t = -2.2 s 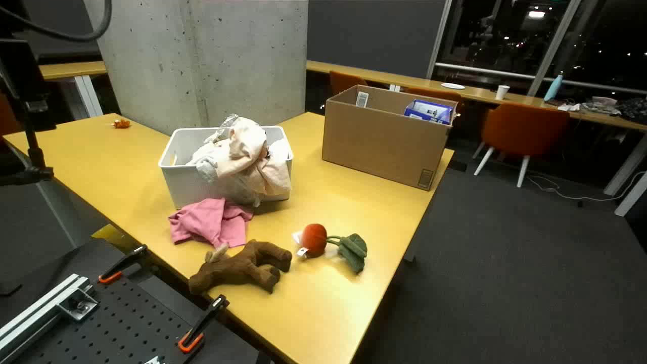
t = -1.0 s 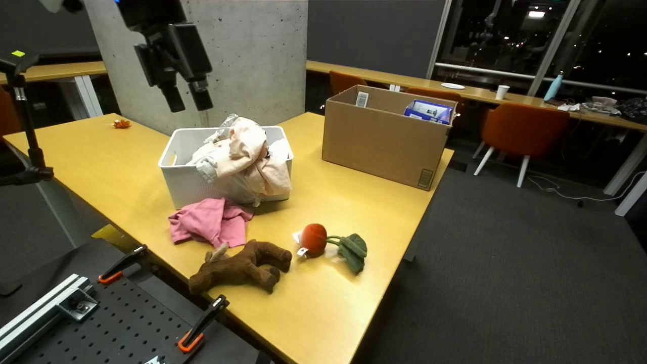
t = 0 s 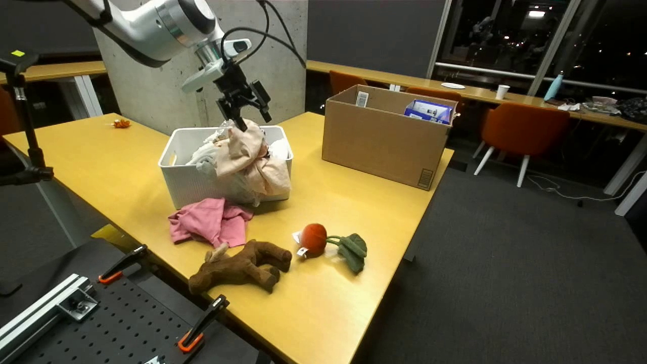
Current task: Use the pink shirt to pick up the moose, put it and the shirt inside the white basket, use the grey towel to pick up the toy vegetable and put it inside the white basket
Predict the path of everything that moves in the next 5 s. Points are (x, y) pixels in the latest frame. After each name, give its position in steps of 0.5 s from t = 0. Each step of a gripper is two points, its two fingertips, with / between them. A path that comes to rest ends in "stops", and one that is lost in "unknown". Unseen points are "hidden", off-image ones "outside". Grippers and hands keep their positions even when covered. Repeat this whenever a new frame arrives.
pale pink printed shirt: (254, 161) (253, 162) (252, 164) (249, 170) (237, 188) (224, 211) (211, 235) (203, 262) (209, 288) (216, 297) (216, 297)
gripper: (269, 121)/(247, 130) (241, 133)/(222, 140) (232, 141)/(224, 143) (235, 150)/(235, 150) (237, 144)/(236, 144) (235, 164)/(234, 164) (196, 203)/(195, 202) (181, 240)/(181, 239) (213, 268)/(217, 255) (236, 215)/(234, 192) (224, 243)/(220, 215)

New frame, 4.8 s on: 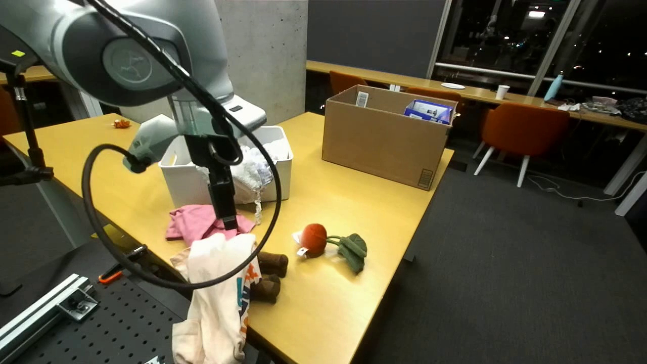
pale pink printed shirt: (216, 297) (216, 297) (216, 297) (215, 298) (216, 300) (218, 300) (220, 298) (243, 266) (270, 219) (296, 168) (322, 118)
brown plush moose: (240, 275) (240, 275) (240, 275) (240, 276) (241, 275) (242, 271) (245, 263) (268, 221) (291, 174) (313, 126) (336, 79)
gripper: (232, 227)/(228, 200) (225, 258)/(221, 229) (252, 264)/(242, 238) (256, 275)/(244, 251) (258, 274)/(248, 256) (256, 267)/(252, 261) (258, 253)/(256, 249) (278, 215)/(276, 211) (305, 158)/(302, 155) (343, 104)/(341, 102) (347, 71)/(345, 70)

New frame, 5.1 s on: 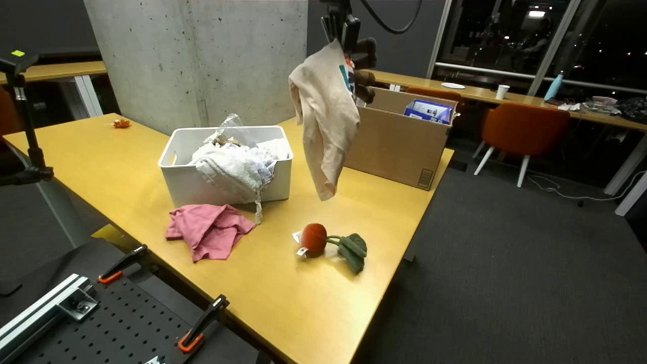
pale pink printed shirt: (326, 111) (296, 104) (261, 102) (254, 122) (255, 136) stops
brown plush moose: (339, 73) (303, 70) (262, 74) (249, 102) (249, 126) (249, 135) stops
gripper: (347, 68)/(344, 66) (318, 58)/(316, 58) (266, 68)/(263, 68) (253, 99)/(250, 98) (254, 120)/(249, 120) (252, 104)/(236, 103) (239, 99)/(221, 98) (224, 105)/(212, 103) (210, 112)/(205, 108) (209, 127)/(209, 119) (229, 177)/(229, 161)

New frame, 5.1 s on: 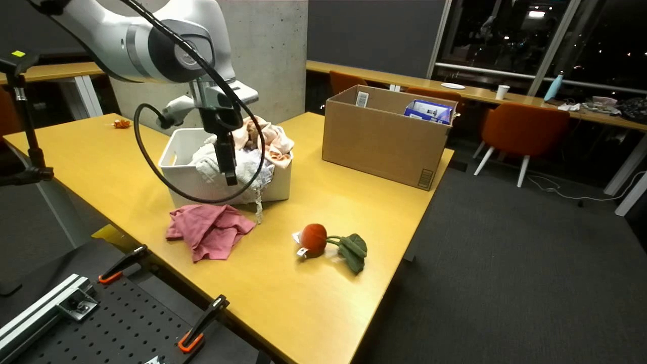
grey towel: (228, 171) (228, 171) (228, 171) (228, 171) (228, 171) (228, 171) (228, 169) (224, 163) (216, 155) (210, 169) (220, 213)
gripper: (232, 183)/(232, 166) (258, 180)/(253, 163) (270, 161)/(261, 148) (259, 163)/(249, 153) (252, 159)/(241, 151) (244, 160)/(236, 156) (236, 154)/(235, 153) (227, 137)/(226, 137) (226, 124)/(225, 123) (220, 138)/(220, 137) (216, 138)/(216, 136)

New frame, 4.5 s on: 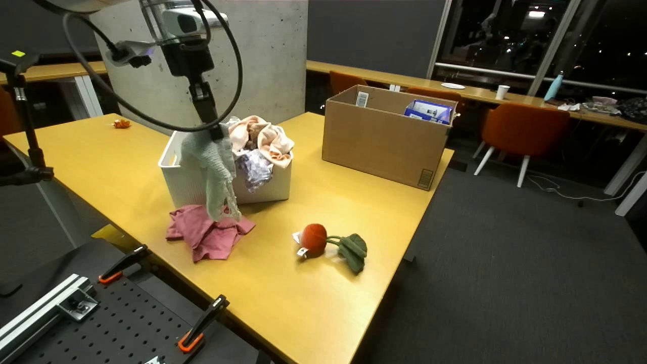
grey towel: (209, 170) (221, 216) (245, 241) (275, 255) (308, 255) (334, 234) (332, 241) (329, 250) stops
gripper: (219, 138)/(219, 137) (218, 139)/(218, 137) (260, 178)/(260, 176) (302, 194)/(302, 192) (338, 179)/(338, 177) (360, 161)/(359, 159) (339, 162)/(335, 156) (324, 176)/(316, 161) (329, 211)/(322, 188) (324, 213)/(315, 194) (304, 231)/(297, 212)

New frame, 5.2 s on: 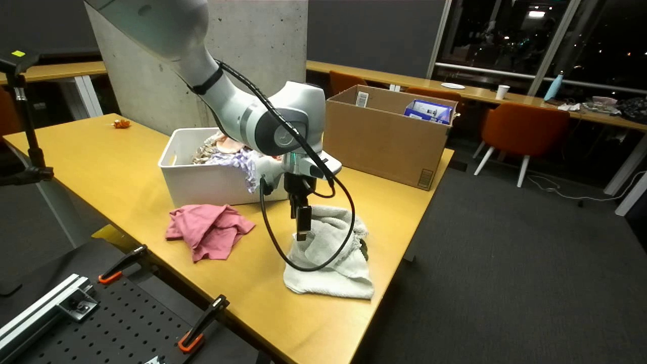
grey towel: (328, 255) (328, 255) (329, 256) (332, 257) (334, 258) (338, 260) (342, 250) (348, 211) (325, 148) (261, 105) (223, 111)
gripper: (301, 239)/(295, 220) (309, 245)/(303, 223) (315, 241)/(309, 220) (318, 252)/(311, 231) (328, 254)/(320, 236) (330, 256)/(327, 248) (334, 245)/(333, 245) (350, 202)/(350, 202) (327, 106)/(327, 106) (243, 79)/(243, 79) (196, 80)/(196, 80)

